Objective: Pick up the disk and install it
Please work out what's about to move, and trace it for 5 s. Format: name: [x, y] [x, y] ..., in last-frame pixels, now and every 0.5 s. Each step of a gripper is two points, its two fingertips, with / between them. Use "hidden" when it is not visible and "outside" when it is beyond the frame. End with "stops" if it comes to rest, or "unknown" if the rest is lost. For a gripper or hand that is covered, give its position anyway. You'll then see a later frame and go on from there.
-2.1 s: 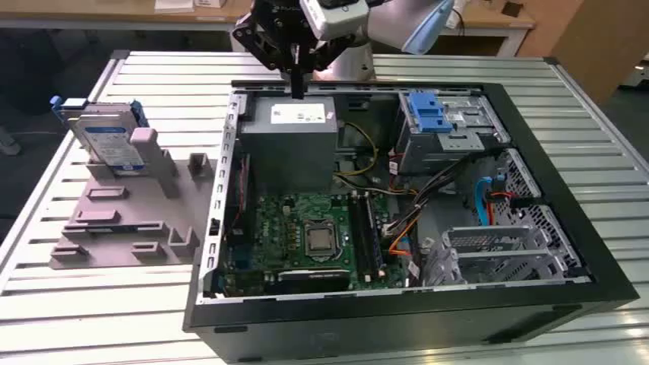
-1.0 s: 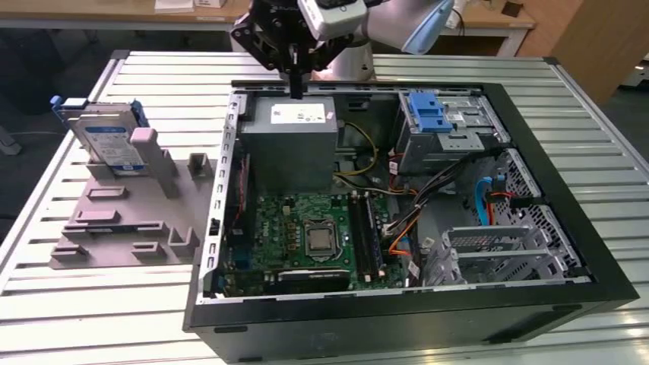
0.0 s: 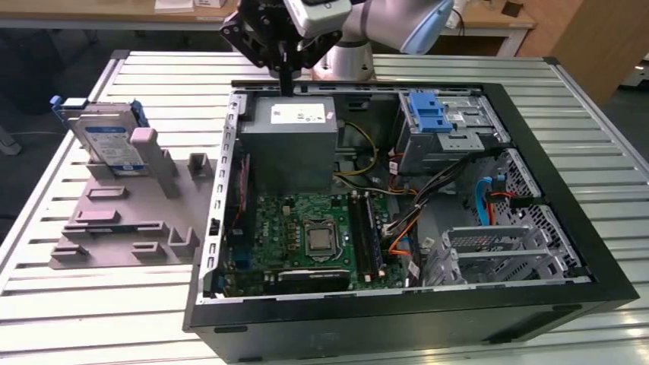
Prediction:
gripper: [287, 93]/[287, 93] [281, 92]/[281, 92] [281, 92]/[281, 92] [280, 92]/[280, 92] [276, 91]/[276, 91] [272, 91]/[271, 91] [266, 91]/[265, 91] [260, 89]/[259, 89] [252, 86]/[251, 86] [239, 85]/[239, 85] [222, 85]/[222, 85]

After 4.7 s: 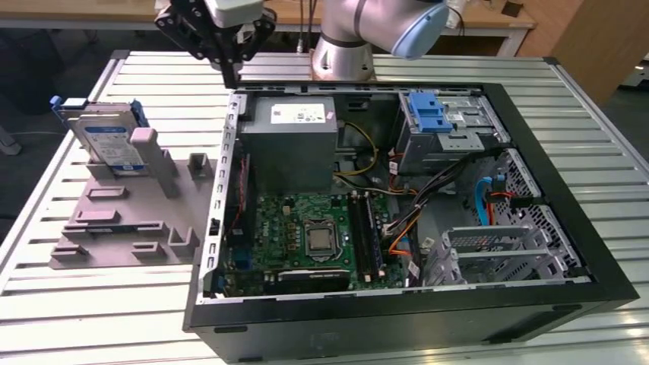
gripper: [233, 85]/[232, 85] [216, 85]/[216, 85] [199, 85]/[198, 85] [181, 86]/[181, 86] [166, 85]/[165, 85] [165, 85]/[165, 85] [157, 85]/[157, 85] [139, 85]/[139, 85] [124, 85]/[124, 85] [111, 85]/[110, 85] [100, 84]/[99, 84]

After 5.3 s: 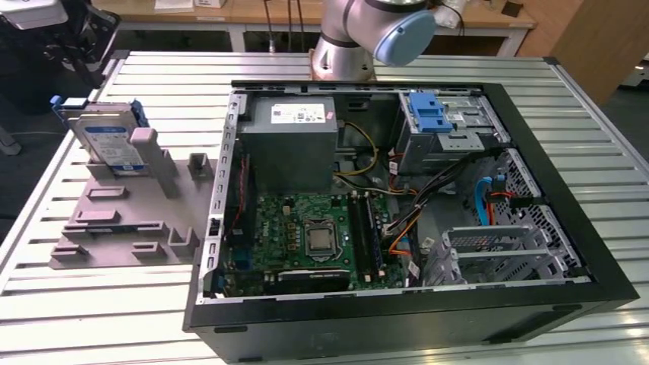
gripper: [95, 83]/[94, 83] [86, 83]/[85, 83] [73, 82]/[72, 82] [63, 81]/[62, 81] stops

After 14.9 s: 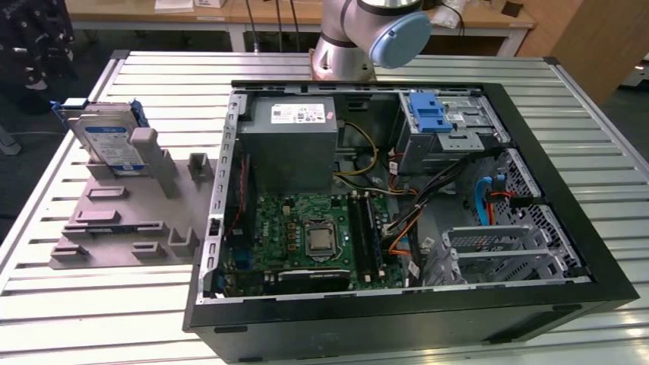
gripper: [69, 81]/[56, 97] [71, 81]/[56, 101] [72, 84]/[57, 104] [75, 85]/[58, 108] [78, 84]/[59, 109] [78, 87]/[60, 112] [81, 91]/[63, 117] [83, 95]/[66, 121] [84, 99]/[68, 123] [84, 104]/[71, 123] [85, 107]/[73, 126]

